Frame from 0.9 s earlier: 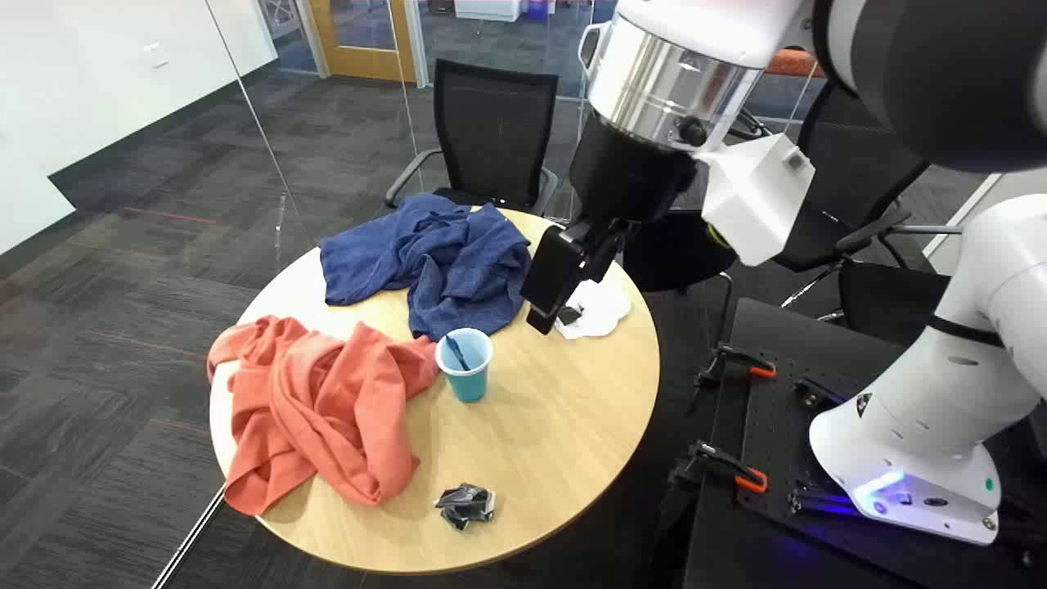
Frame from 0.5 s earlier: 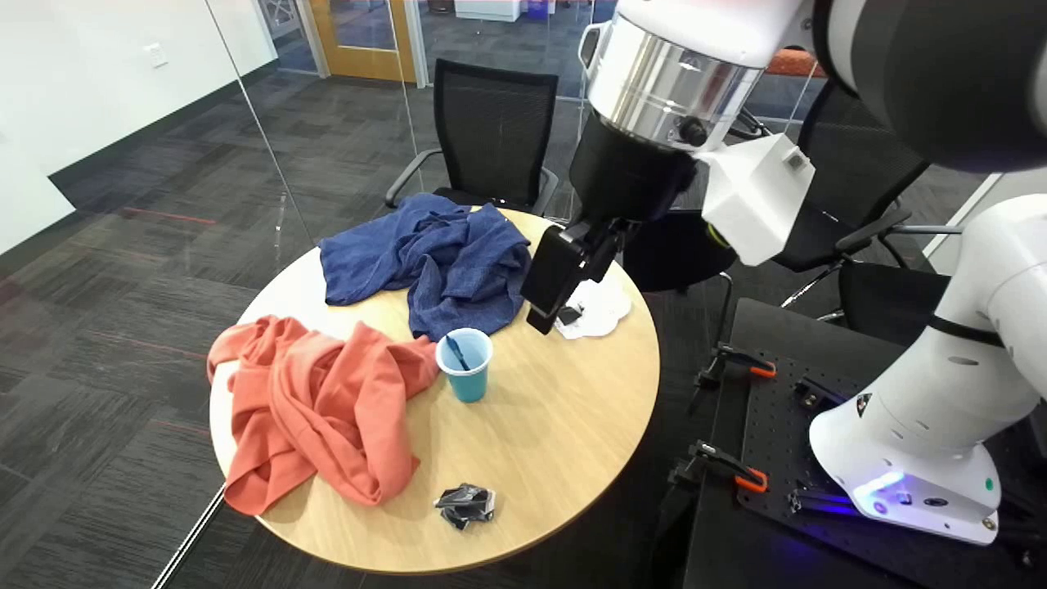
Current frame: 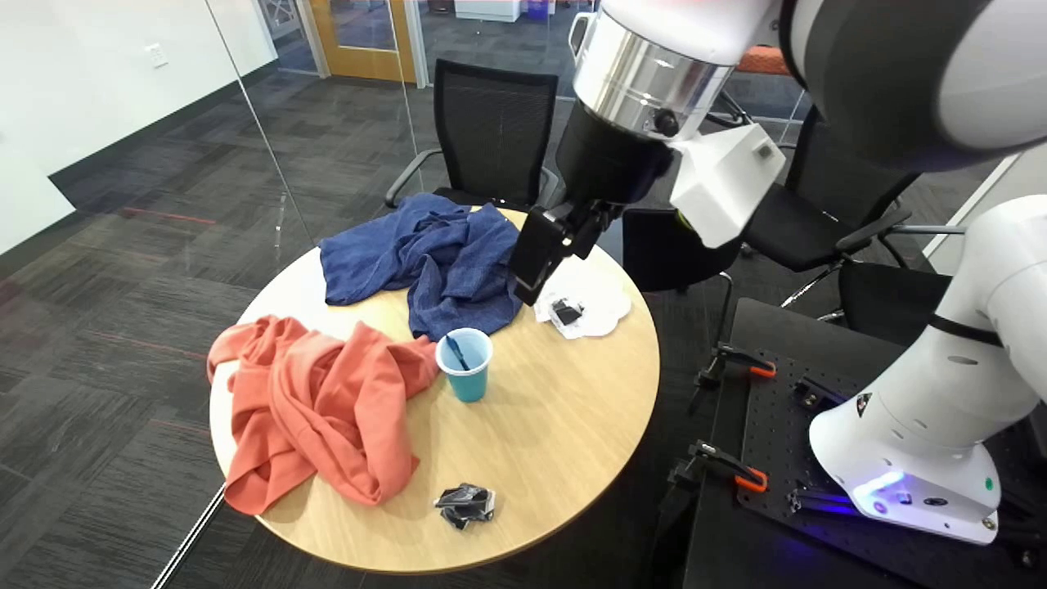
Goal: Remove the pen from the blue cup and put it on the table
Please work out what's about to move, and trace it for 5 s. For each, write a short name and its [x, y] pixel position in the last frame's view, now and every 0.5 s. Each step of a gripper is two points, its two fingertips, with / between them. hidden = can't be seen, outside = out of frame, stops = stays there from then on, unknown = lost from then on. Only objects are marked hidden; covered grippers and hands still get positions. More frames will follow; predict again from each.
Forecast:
gripper: [572, 253]/[523, 294] [527, 237]/[481, 273] [509, 267]/[469, 302] [500, 298]/[463, 335] [499, 300]/[461, 336] [492, 309]/[454, 342] [484, 319]/[447, 351] [474, 331]/[449, 355] [472, 334]/[454, 350] [469, 337]/[456, 348] [465, 341]/[454, 350]

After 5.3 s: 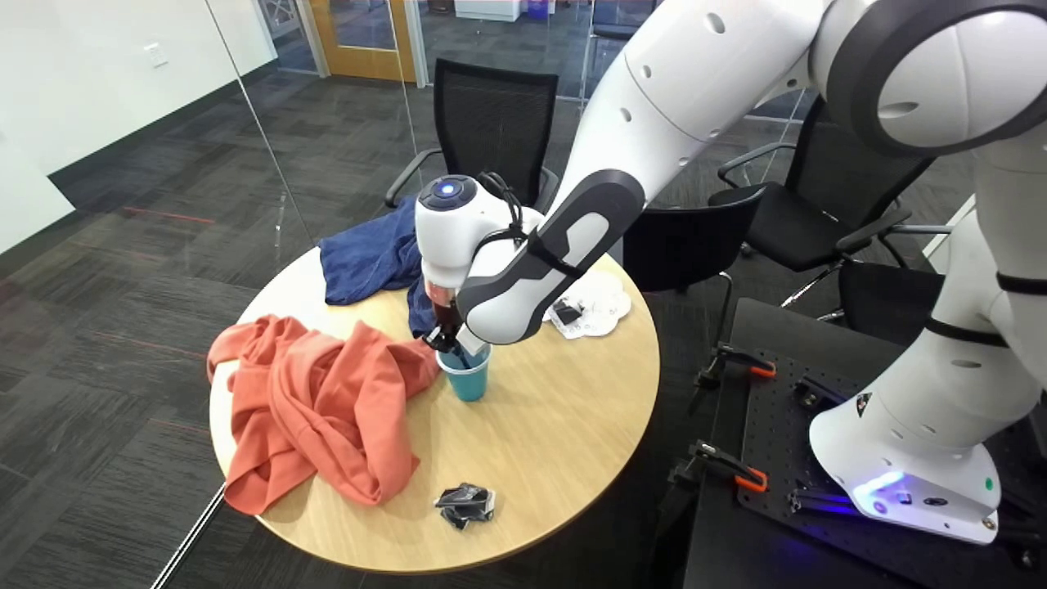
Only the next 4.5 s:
blue pen: [461, 362] [461, 363] [459, 359] [466, 339] [486, 321] [515, 341] [540, 384] [549, 417] [536, 431] [513, 433]
gripper: [464, 341]/[454, 350] [458, 347]/[452, 352] [452, 346]/[446, 351] [459, 313]/[452, 318] [476, 289]/[469, 294] [511, 309]/[503, 313] [536, 354]/[528, 357] [551, 391]/[543, 393] [551, 403]/[539, 405] [561, 396]/[521, 404]

